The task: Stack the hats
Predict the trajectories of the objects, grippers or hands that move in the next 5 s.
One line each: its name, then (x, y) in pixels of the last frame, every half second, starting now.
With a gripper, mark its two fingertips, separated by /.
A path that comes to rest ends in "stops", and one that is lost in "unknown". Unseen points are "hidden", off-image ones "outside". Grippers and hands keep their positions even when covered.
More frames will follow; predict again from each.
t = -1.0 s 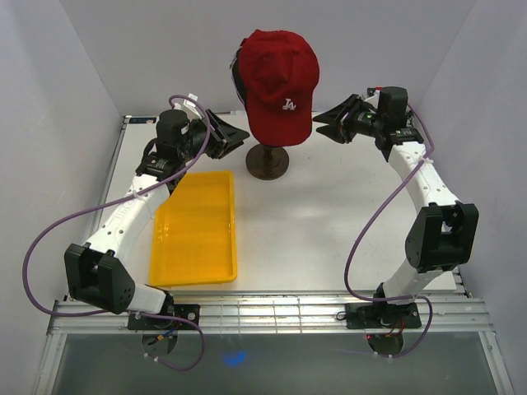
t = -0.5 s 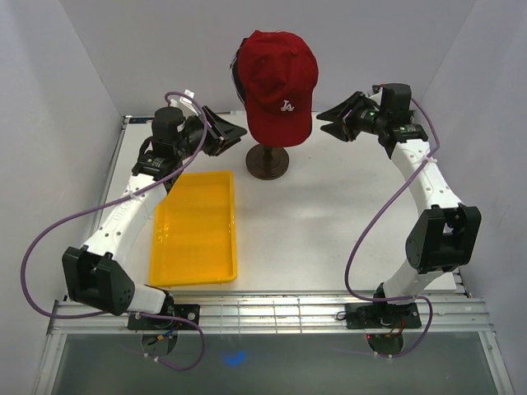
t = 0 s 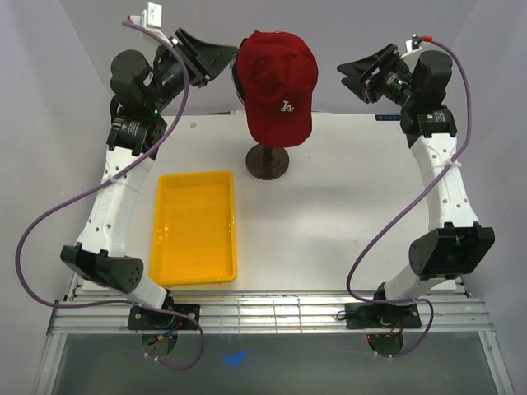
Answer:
robot's left gripper: (228, 53)/(236, 48) (237, 38)/(249, 34) (231, 41)/(244, 39) (209, 28)/(222, 24) (210, 34)/(222, 31) (204, 41)/(217, 38) (204, 44)/(216, 41) (204, 46)/(217, 42) (204, 47)/(217, 44) (206, 50)/(219, 47) (210, 50)/(223, 47)
robot's right gripper: (338, 67)/(341, 79) (321, 34)/(326, 44) (305, 43)/(311, 52) (311, 46)/(319, 55) (309, 58)/(323, 62) (276, 91)/(294, 91) (288, 87)/(298, 86) (286, 76)/(289, 76) (294, 67)/(296, 67) (288, 70)/(290, 69) (283, 78)/(288, 76)

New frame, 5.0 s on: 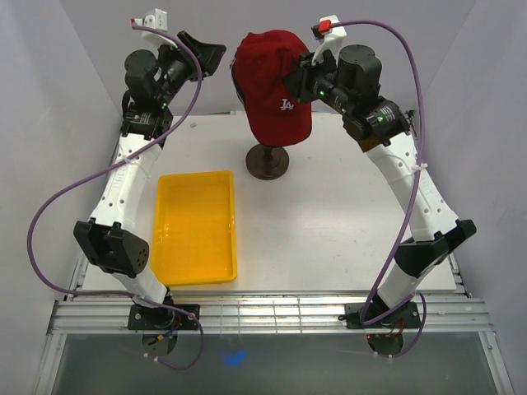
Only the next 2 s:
robot's left gripper: (211, 49)/(223, 46) (231, 46)/(242, 43) (231, 47)/(243, 45) (216, 41)/(229, 38) (197, 67)/(210, 63)
robot's right gripper: (283, 78)/(288, 77) (280, 79)/(291, 76) (278, 79)/(292, 75) (284, 74)/(307, 70) (315, 109)/(342, 108)

